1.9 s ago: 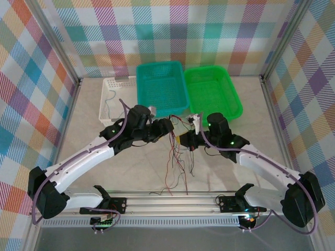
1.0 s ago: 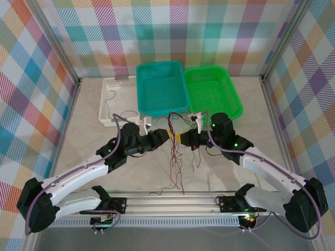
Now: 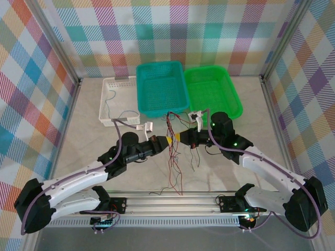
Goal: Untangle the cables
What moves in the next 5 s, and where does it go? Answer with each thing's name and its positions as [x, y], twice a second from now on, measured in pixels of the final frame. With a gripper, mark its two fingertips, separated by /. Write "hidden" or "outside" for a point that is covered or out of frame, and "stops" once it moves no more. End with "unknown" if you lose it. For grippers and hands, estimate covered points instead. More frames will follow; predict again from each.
red cable: [173, 150] [157, 155] [138, 143] [145, 108] [153, 78] [162, 66] [165, 78] [166, 92] [163, 98] [161, 98] [161, 98]
blue cable: [176, 125] [182, 124] [195, 138] [191, 137] [188, 136] stops
red cable: [177, 144] [193, 145] [201, 149] [201, 150] stops
red cable: [177, 134] [199, 134] [205, 138] [204, 139] [203, 139] [202, 140] [202, 140] [201, 140] stops
black cable: [172, 163] [184, 162] [194, 163] stops
black cable: [187, 138] [198, 139] [199, 140] [195, 140] [193, 139] stops
black cable: [183, 139] [198, 138] [211, 144] [209, 140] [207, 138] [203, 136] stops
robot's left gripper: [171, 140]/[171, 140] [148, 138]/[148, 138] [132, 129]/[132, 129] [135, 95]/[135, 95] [147, 58]/[148, 58] [160, 53]/[160, 53] [166, 70]/[166, 70] [165, 89]/[165, 89] [162, 100]/[167, 99] [157, 88]/[171, 84] [163, 118]/[176, 114]
robot's right gripper: [176, 136]/[176, 136] [207, 123]/[207, 123] [210, 128]/[210, 128] [209, 131]/[209, 131] [208, 132]/[208, 132] [208, 134]/[208, 134] [208, 135]/[208, 135] [207, 135]/[207, 135] [207, 137]/[207, 136] [206, 135]/[206, 135] [204, 131]/[205, 131]

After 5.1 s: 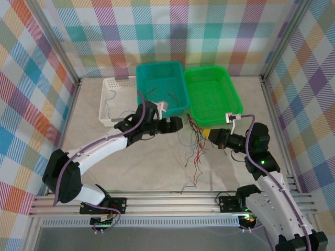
blue cable: [186, 136] [185, 137] [183, 136] [180, 135] [159, 124] [131, 103] [114, 85] [107, 74] [113, 74] [120, 90] [124, 98]
red cable: [198, 149] [195, 149] [195, 148] [195, 148] [202, 150] [209, 152] [212, 152] [213, 153] [213, 153] [212, 153] [210, 153]
red cable: [198, 140] [196, 140] [196, 139] [194, 138] [196, 142] [201, 145] [204, 146] [205, 147] [204, 148] [203, 147] [201, 146]
black cable: [195, 162] [194, 162] [193, 162] [195, 162] [202, 162] [209, 162] stops
black cable: [191, 140] [189, 140] [189, 140] [183, 141] [181, 140] [186, 139] stops
black cable: [202, 136] [198, 136] [197, 135] [194, 135] [194, 136] [197, 138] [200, 138] [200, 139] [200, 140] [198, 139] [197, 138]
robot's left gripper: [168, 125]/[181, 123] [173, 122]/[185, 125] [176, 122]/[181, 123] [170, 120]/[171, 120] [140, 114]/[140, 114] [113, 94]/[113, 94] [100, 72]/[100, 72] [92, 62]/[92, 62] [96, 61]/[96, 61] [112, 79]/[112, 79] [120, 97]/[120, 97]
robot's right gripper: [204, 131]/[204, 131] [201, 134]/[201, 133] [200, 135]/[200, 135] [204, 131]/[205, 131] [210, 133]/[210, 133] [214, 135]/[214, 135] [216, 137]/[216, 137] [216, 140]/[216, 140] [214, 140]/[214, 140] [212, 140]/[212, 140] [210, 138]/[211, 138]

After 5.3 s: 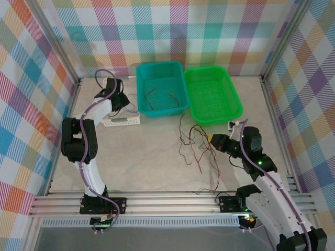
red cable: [209, 153] [206, 152] [203, 152] [200, 150] stops
red cable: [199, 145] [197, 143] [193, 141] [190, 140] [190, 140] stops
black cable: [209, 162] [207, 161] [205, 161] [203, 159] stops
black cable: [186, 140] [186, 139] [185, 140] [183, 140] [183, 141] [182, 142] [182, 142] [180, 141] stops
black cable: [196, 138] [195, 137] [194, 136] [192, 136] [191, 137] [191, 137] stops
robot's left gripper: [119, 105]/[124, 101] [111, 93]/[124, 84] [123, 102]/[136, 93] [162, 133]/[173, 133] [175, 142]/[182, 143] [176, 142]/[176, 142] [175, 138]/[180, 140] [172, 139]/[178, 141] [173, 136]/[173, 136] [168, 137]/[173, 137] [175, 151]/[184, 152]
robot's right gripper: [210, 137]/[210, 137] [207, 134]/[207, 134] [204, 133]/[204, 133] [202, 131]/[203, 131] [201, 132]/[201, 132] stops

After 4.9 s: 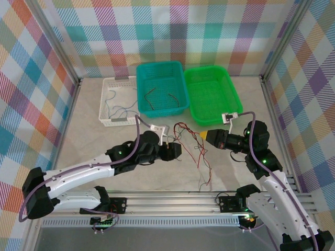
red cable: [198, 151] [198, 151] [199, 150] [198, 150] [198, 150] [197, 148] [198, 149] [199, 155] [197, 156] [196, 157] [202, 159]
red cable: [188, 143] [189, 143] [193, 143] [192, 144] [192, 144] [195, 143] [194, 144] [192, 146] [192, 147] [190, 150] [195, 155]
black cable: [201, 160] [201, 160] [201, 160] [201, 161] [201, 160] [200, 160] [201, 161] [201, 163] [199, 163] [199, 165] [200, 167]
black cable: [177, 141] [180, 141] [184, 141] [183, 142] [183, 142] [185, 141] [185, 142] [183, 144] [182, 145] [180, 148] [181, 155]
black cable: [189, 139] [190, 139] [194, 139] [192, 141] [193, 141] [195, 140] [195, 141] [193, 143] [193, 144] [189, 146] [192, 151]
robot's left gripper: [172, 147]/[181, 148] [179, 156]/[188, 155] [185, 149]/[194, 148] [183, 150]/[193, 150] [182, 145]/[193, 144] [187, 141]/[193, 141] [185, 141]/[185, 141] [174, 132]/[184, 132] [182, 140]/[192, 141] [166, 132]/[176, 130] [178, 138]/[183, 137]
robot's right gripper: [201, 134]/[201, 134] [201, 134]/[201, 134] [201, 135]/[201, 135] [201, 135]/[201, 135] [202, 134]/[202, 134] [203, 136]/[203, 136] [204, 136]/[204, 136] [200, 137]/[200, 137] [200, 137]/[200, 137] [197, 141]/[197, 141] [197, 141]/[197, 141]

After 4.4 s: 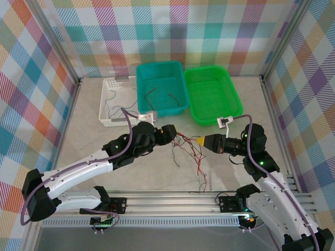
red cable: [195, 156] [201, 159] [204, 162] [196, 166] [180, 165] [177, 165] [177, 165] [172, 159] [164, 147] [163, 147] [176, 139]
red cable: [188, 149] [194, 154] [197, 159] [185, 162] [165, 170] [161, 172] [161, 172] [161, 164] [161, 152] [162, 150] [167, 148]
black cable: [198, 165] [200, 167] [201, 169] [198, 172] [186, 171] [182, 171] [182, 171] [179, 165] [174, 155] [171, 156] [175, 148]
black cable: [180, 146] [181, 154] [180, 161] [174, 168] [169, 169] [167, 169] [167, 169] [162, 167] [155, 163] [156, 163] [161, 155]
black cable: [188, 145] [191, 150] [192, 155] [184, 160] [175, 160] [170, 161] [169, 162] [162, 156] [152, 146] [153, 146] [157, 140]
robot's left gripper: [164, 130]/[174, 128] [174, 138]/[181, 137] [185, 143]/[190, 142] [189, 143]/[189, 143] [176, 140]/[176, 140] [147, 143]/[153, 141] [134, 151]/[142, 149] [134, 156]/[142, 154] [147, 153]/[155, 151] [154, 147]/[158, 146] [156, 137]/[156, 137]
robot's right gripper: [197, 140]/[197, 140] [197, 141]/[197, 141] [197, 140]/[197, 140] [198, 133]/[198, 133] [197, 131]/[198, 131] [175, 160]/[185, 158] [170, 157]/[178, 154] [173, 142]/[173, 142] [166, 125]/[167, 125] [166, 125]/[167, 124] [192, 113]/[192, 113]

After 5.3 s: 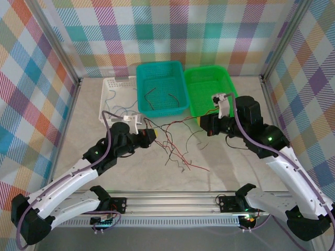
red cable: [185, 133] [201, 130] [222, 128] [252, 124] [273, 127] [260, 123] [210, 132] [200, 130] [193, 129] [189, 129] [187, 129]
red cable: [168, 148] [150, 150] [137, 150] [136, 151] [142, 154] [146, 156] [159, 166] stops
black cable: [182, 140] [177, 129] [179, 123] [194, 124] [197, 129] [192, 131] [177, 153] [173, 155] [169, 155] [166, 154] [166, 154]
black cable: [172, 147] [189, 134] [204, 135] [241, 143] [243, 143] [231, 139] [195, 157] [189, 156] [186, 155] stops
black cable: [162, 136] [151, 131] [140, 129] [138, 131] [142, 137] [148, 140] [162, 147] stops
robot's left gripper: [154, 131]/[155, 131] [130, 136]/[130, 136] [122, 141]/[122, 141] [120, 143]/[121, 143] [125, 146]/[126, 146] [130, 148]/[130, 148] [144, 143]/[155, 140] [162, 134]/[172, 132] [166, 142]/[175, 141] [159, 142]/[166, 142] [168, 144]/[174, 145]
robot's right gripper: [200, 117]/[200, 117] [234, 110]/[235, 110] [246, 113]/[247, 113] [278, 115]/[279, 116] [299, 118]/[300, 118] [286, 112]/[287, 112] [227, 114]/[228, 114] [209, 114]/[209, 114] [206, 113]/[206, 112] stops

